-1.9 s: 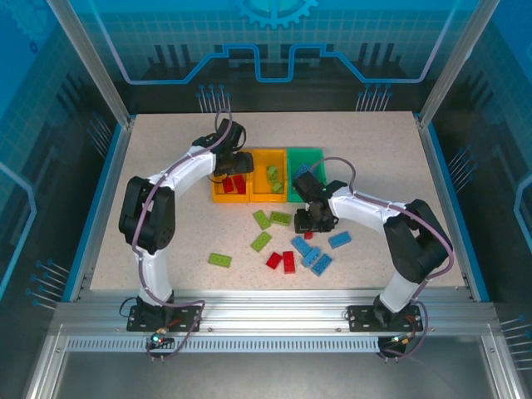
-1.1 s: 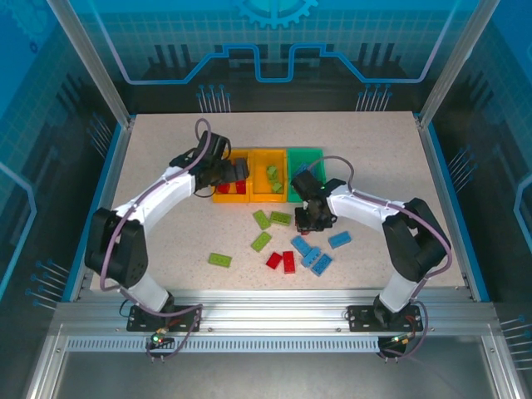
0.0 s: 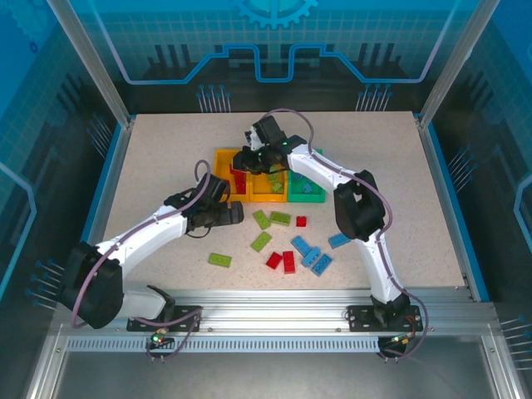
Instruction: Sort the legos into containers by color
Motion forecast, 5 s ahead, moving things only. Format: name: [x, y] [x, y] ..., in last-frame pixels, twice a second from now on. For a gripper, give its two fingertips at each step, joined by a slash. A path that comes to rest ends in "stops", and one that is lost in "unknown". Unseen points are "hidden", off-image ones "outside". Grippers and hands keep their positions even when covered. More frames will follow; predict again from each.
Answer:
small red lego brick: [238, 172] [230, 187] [229, 189] [229, 189] [229, 189] [229, 189] hidden [229, 189] stops
red lego brick: [274, 260] [274, 260] hidden hidden hidden hidden hidden [238, 186] stops
blue lego brick: [339, 239] [339, 239] [339, 239] [339, 239] [339, 239] [339, 239] [339, 239] [339, 239] [346, 243] [326, 204] [308, 177]
robot's left gripper: [207, 217]/[236, 214] [230, 227]/[259, 234] [254, 251]/[277, 267] [263, 256]/[281, 270] [268, 260]/[277, 267] [257, 232]/[266, 237] [221, 185]/[230, 185] [228, 181]/[243, 181] [222, 179]/[250, 177] [215, 199]/[242, 196] [200, 234]/[228, 227]
robot's right gripper: [233, 168]/[239, 169] [226, 164]/[243, 169] [278, 163]/[297, 170] [309, 172]/[328, 181] [320, 191]/[341, 198] [330, 216]/[352, 224] [333, 233]/[356, 243] [331, 235]/[351, 246] [338, 239]/[351, 246] [322, 207]/[329, 210] [301, 167]/[308, 169]

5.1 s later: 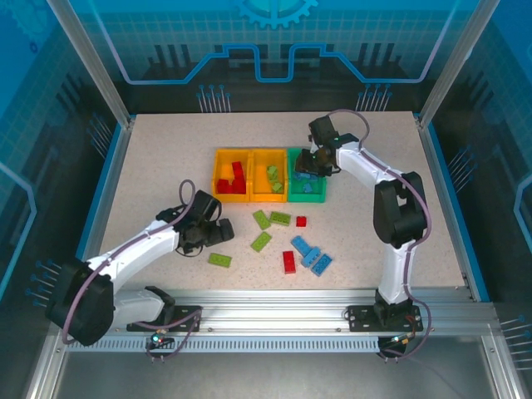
blue lego brick: [305, 174] [303, 183] stops
green lego brick: [219, 260] [219, 260] [218, 262] [221, 255] [238, 214] [255, 176] [265, 185] stops
robot's left gripper: [198, 243]/[226, 234] [201, 272]/[226, 255] [207, 274]/[226, 251] [209, 274]/[219, 264] [226, 244]/[233, 238] [251, 174]/[260, 169] [251, 176]/[275, 165] [240, 209]/[267, 214] [249, 231]/[271, 242] [252, 237]/[267, 245] [255, 236]/[263, 240]
robot's right gripper: [299, 169]/[309, 171] [292, 166]/[310, 169] [299, 173]/[318, 177] [317, 183]/[337, 189] [319, 192]/[339, 197] [321, 205]/[341, 210] [318, 206]/[339, 211] [324, 207]/[346, 211] [327, 211]/[350, 215] [330, 213]/[352, 218] [324, 216]/[346, 219]

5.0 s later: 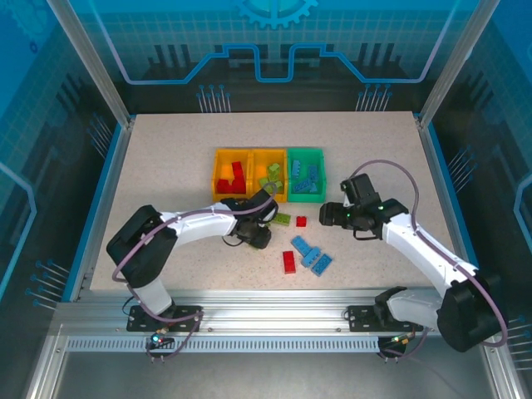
green lego brick: [258, 239] hidden hidden [265, 183] [265, 183] [265, 183] [265, 183] [265, 183] [265, 183] hidden hidden
long red lego brick: [288, 262] [288, 262] [288, 262] [288, 262] [287, 263] [274, 253] [242, 181] [234, 175] [227, 170] stops
robot's left gripper: [255, 237]/[263, 241] [256, 176]/[265, 178] [256, 174]/[273, 173] [255, 160]/[280, 153] [239, 171]/[263, 163] [211, 186]/[235, 175] [193, 220]/[217, 206] [192, 232]/[216, 217] [210, 235]/[235, 226] [204, 231]/[230, 220] [195, 236]/[220, 223]
robot's right gripper: [325, 215]/[348, 218] [302, 244]/[324, 242] [277, 257]/[298, 251] [278, 264]/[296, 258] [280, 265]/[294, 259] [271, 253]/[277, 250] [240, 183]/[246, 183] [224, 165]/[232, 167] [221, 165]/[240, 169] [256, 196]/[274, 190] [253, 224]/[268, 213]

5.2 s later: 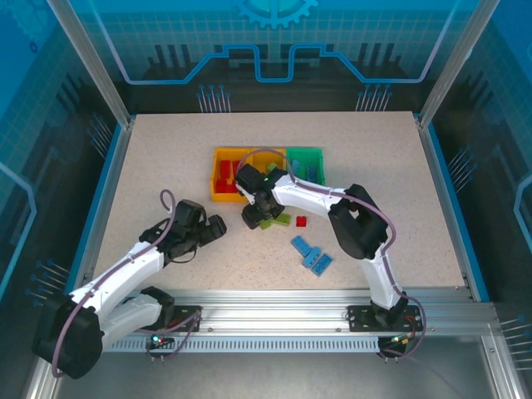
green lego brick: [262, 219] [263, 206] [264, 193] [264, 180] [262, 182] [260, 183] stops
green lego brick: [280, 218] [281, 218] [282, 218] [283, 219] [283, 219] [283, 219] [281, 216] [275, 203] [269, 190] stops
robot's right gripper: [253, 222]/[268, 212] [255, 224]/[264, 218] [253, 208]/[260, 205] [259, 170]/[271, 168] [267, 188]/[289, 184] [269, 217]/[295, 210] [269, 220]/[290, 214] [271, 222]/[287, 215] [259, 178]/[276, 175] [250, 168]/[273, 165] [282, 198]/[306, 192]

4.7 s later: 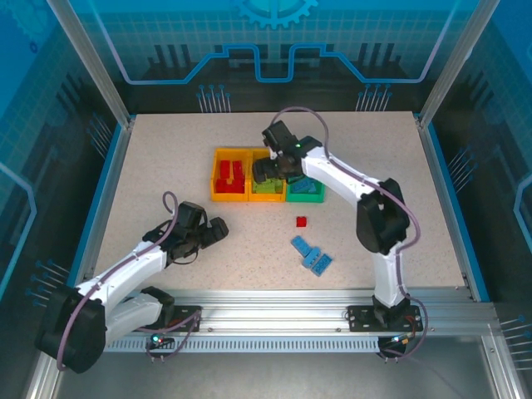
small red lego brick: [301, 221] [301, 221] [303, 222] [296, 214] hidden hidden [230, 181] stops
blue lego brick: [301, 245] [301, 245] [301, 245] [301, 245] [301, 245] [301, 245] [301, 245] [301, 245] [302, 246] [296, 231] [298, 209]
robot's left gripper: [197, 242]/[221, 229] [199, 242]/[223, 229] [199, 242]/[223, 229] [199, 242]/[223, 229] [199, 241]/[223, 229] [199, 241]/[223, 228] [198, 244]/[222, 231] [198, 244]/[222, 231] [198, 244]/[222, 231] [198, 245]/[222, 231] [207, 242]/[232, 232]
robot's right gripper: [259, 175]/[283, 171] [294, 215]/[316, 210] [295, 226]/[312, 222] [278, 208]/[286, 206] [229, 165]/[237, 166] [223, 160]/[243, 163] [264, 199]/[285, 190] [290, 236]/[307, 224] [293, 247]/[305, 238] [290, 239]/[297, 234] [303, 166]/[312, 165]

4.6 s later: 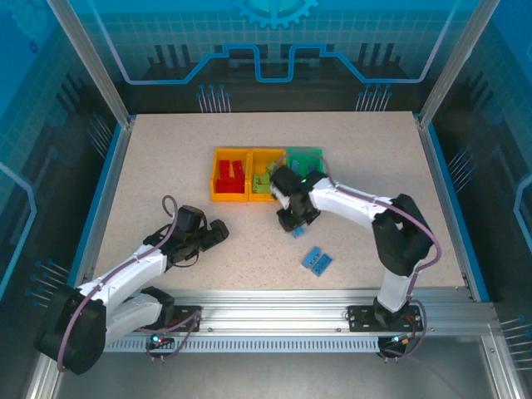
blue lego brick: [294, 228] [299, 205] [303, 181] [305, 172] [305, 172] [305, 172] [305, 172] [305, 172] [305, 172] [305, 172] hidden
blue lego brick: [311, 257] [311, 257] [311, 257] [311, 256] [310, 255] [309, 254] [305, 250] [303, 218] [305, 170] [304, 170] hidden
robot's left gripper: [198, 245]/[222, 231] [213, 240]/[239, 233] [254, 234]/[280, 238] [288, 241]/[309, 253] [298, 251]/[313, 264] [297, 253]/[307, 261] [298, 252]/[303, 256] [295, 228]/[300, 231] [300, 171]/[306, 172] [298, 173]/[310, 174] [290, 172]/[316, 172]
robot's right gripper: [289, 226]/[296, 221] [301, 163]/[310, 163] [296, 165]/[319, 164] [322, 203]/[348, 204] [341, 210]/[366, 216] [345, 215]/[370, 222] [344, 216]/[369, 223] [336, 228]/[361, 235] [321, 247]/[343, 257] [312, 252]/[332, 262] [321, 258]/[329, 261]

